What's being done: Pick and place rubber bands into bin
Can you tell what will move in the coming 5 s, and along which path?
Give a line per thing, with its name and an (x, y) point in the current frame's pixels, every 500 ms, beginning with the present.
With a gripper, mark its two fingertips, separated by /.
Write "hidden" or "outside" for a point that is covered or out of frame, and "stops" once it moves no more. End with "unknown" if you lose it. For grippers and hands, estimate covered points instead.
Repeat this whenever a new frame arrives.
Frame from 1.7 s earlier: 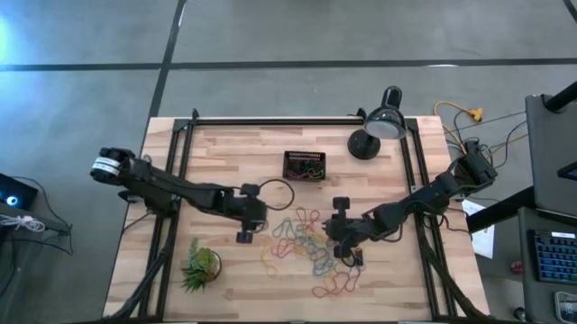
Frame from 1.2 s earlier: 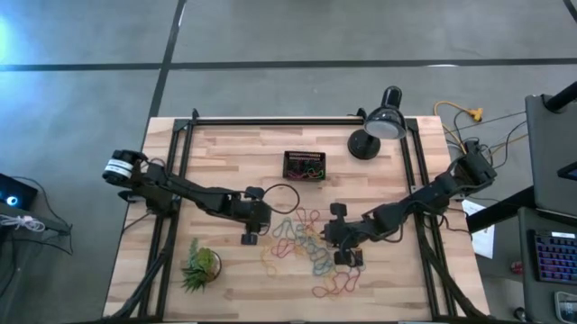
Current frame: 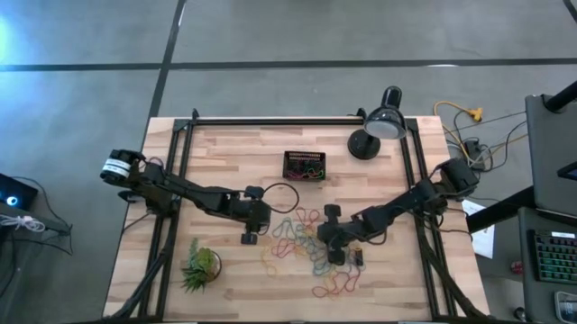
yellow rubber band: (320, 237) (317, 217) (308, 174) (304, 164) (305, 168) stops
teal rubber band: (284, 229) (284, 229) (284, 229) (284, 229) (284, 229) (284, 229) (284, 229) (284, 229) (286, 229) (285, 229) (292, 204)
robot's left gripper: (268, 217)/(267, 224) (268, 216)/(267, 223) (270, 216)/(270, 223) (271, 216)/(270, 223) (270, 216)/(269, 223) (281, 216)/(280, 223) (289, 219)/(287, 226) (292, 216)/(292, 222) (284, 221)/(284, 224) (284, 222)/(284, 222) (294, 197)/(294, 197)
robot's right gripper: (318, 235)/(318, 234) (315, 216)/(315, 216) (314, 170)/(314, 170) (312, 164)/(313, 164) (308, 170)/(310, 163) (315, 184)/(317, 174) (326, 224)/(326, 215) (332, 237)/(333, 229) stops

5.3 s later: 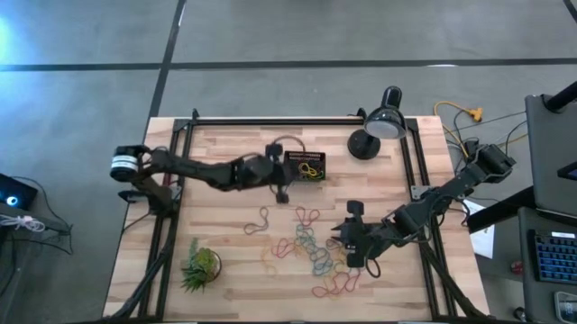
yellow rubber band: (343, 248) (343, 248) (343, 248) (343, 248) (343, 247) (343, 247) (341, 244) (335, 233) (319, 195) (311, 176) (304, 166)
robot's left gripper: (301, 169)/(301, 169) (299, 157)/(299, 157) (302, 155)/(303, 162) (290, 172)/(291, 181) (279, 208)/(278, 218) stops
robot's right gripper: (332, 236)/(332, 231) (332, 236)/(332, 231) (332, 236)/(332, 231) (339, 233)/(339, 228) (349, 241)/(350, 235) (350, 246)/(352, 240) (350, 237)/(350, 237) (333, 225)/(333, 225) (321, 178)/(321, 178) (314, 154)/(314, 154) (310, 155)/(310, 155)

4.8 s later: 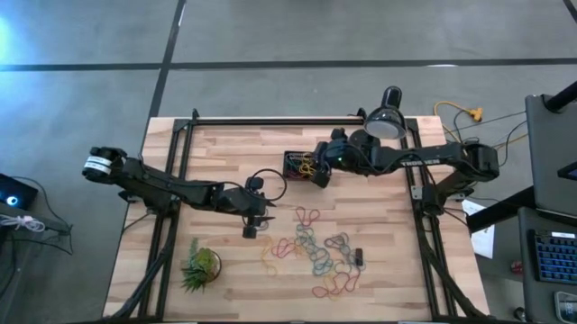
dark brown rubber band: (258, 222) (258, 222) (258, 222) (258, 222) (258, 222) (258, 222) hidden (261, 221) (263, 218) (265, 211) (267, 207)
robot's left gripper: (276, 207)/(275, 216) (278, 206)/(277, 216) (276, 207)/(275, 216) (275, 207)/(274, 217) (261, 209)/(260, 218) (261, 220)/(259, 229) (264, 223)/(263, 231) (265, 217)/(265, 224) (262, 222)/(262, 223) (263, 204)/(263, 204) (267, 203)/(267, 203)
robot's right gripper: (311, 155)/(311, 155) (306, 158)/(306, 158) (301, 165)/(301, 164) (301, 169)/(304, 161) (313, 197)/(313, 187) (324, 231)/(323, 222) (325, 235)/(325, 227) stops

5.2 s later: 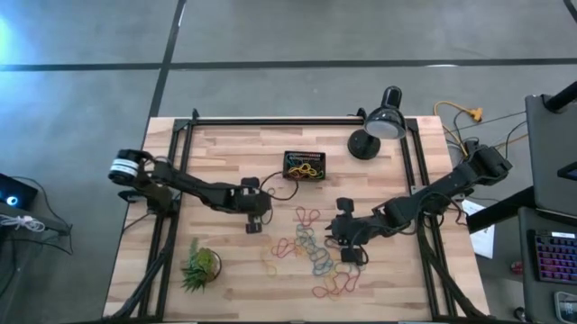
dark brown rubber band: (267, 207) (267, 207) (267, 207) (266, 204) (266, 203) (266, 206) (270, 205) (280, 201) (292, 178) (300, 162) (302, 161)
robot's left gripper: (266, 207)/(266, 207) (265, 201)/(266, 209) (266, 201)/(266, 209) (262, 202)/(263, 209) (256, 215)/(256, 216) (261, 202)/(261, 202) (268, 196)/(268, 196) (285, 191)/(285, 191) (300, 169)/(300, 169) (301, 149)/(301, 149) (306, 158)/(306, 158)

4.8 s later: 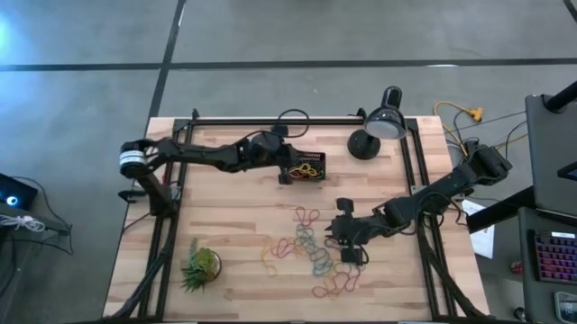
dark purple rubber band: (337, 246) (337, 246) (337, 246) (337, 246) (337, 246) (337, 246) (336, 245) (332, 244) (328, 241) (323, 234) (313, 218)
robot's left gripper: (304, 153)/(304, 153) (306, 163)/(306, 163) (306, 163)/(306, 167) (302, 176)/(302, 181) (284, 217)/(283, 223) stops
robot's right gripper: (326, 235)/(326, 231) (326, 235)/(326, 231) (326, 235)/(326, 231) (328, 235)/(327, 231) (340, 235)/(340, 232) (337, 241)/(336, 237) (332, 246)/(331, 242) (329, 244)/(328, 242) (324, 241)/(324, 241) (319, 231)/(319, 231) (309, 213)/(309, 213)

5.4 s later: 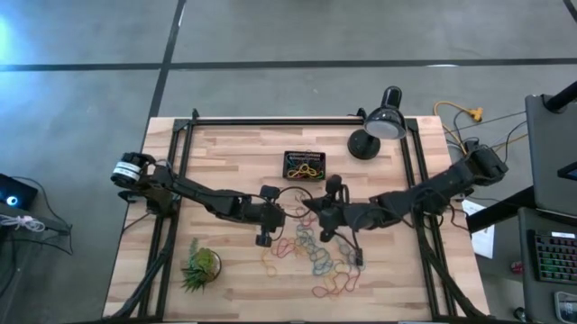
dark purple rubber band: (306, 205) (306, 187) (305, 170) (306, 164) stops
robot's left gripper: (285, 216)/(284, 221) (285, 213)/(284, 219) (282, 213)/(282, 219) (262, 202)/(262, 208) (251, 201)/(252, 206) (251, 201)/(251, 207) (261, 210)/(260, 216) (267, 229)/(266, 234) (269, 230)/(269, 235) (264, 240)/(263, 243) (262, 228)/(261, 228)
robot's right gripper: (303, 201)/(303, 201) (304, 181)/(304, 181) (304, 161)/(304, 161) (309, 156)/(309, 156) (307, 160)/(307, 160) (305, 166)/(306, 161) (308, 187)/(309, 180) (330, 237)/(329, 231) (338, 242)/(337, 237) stops

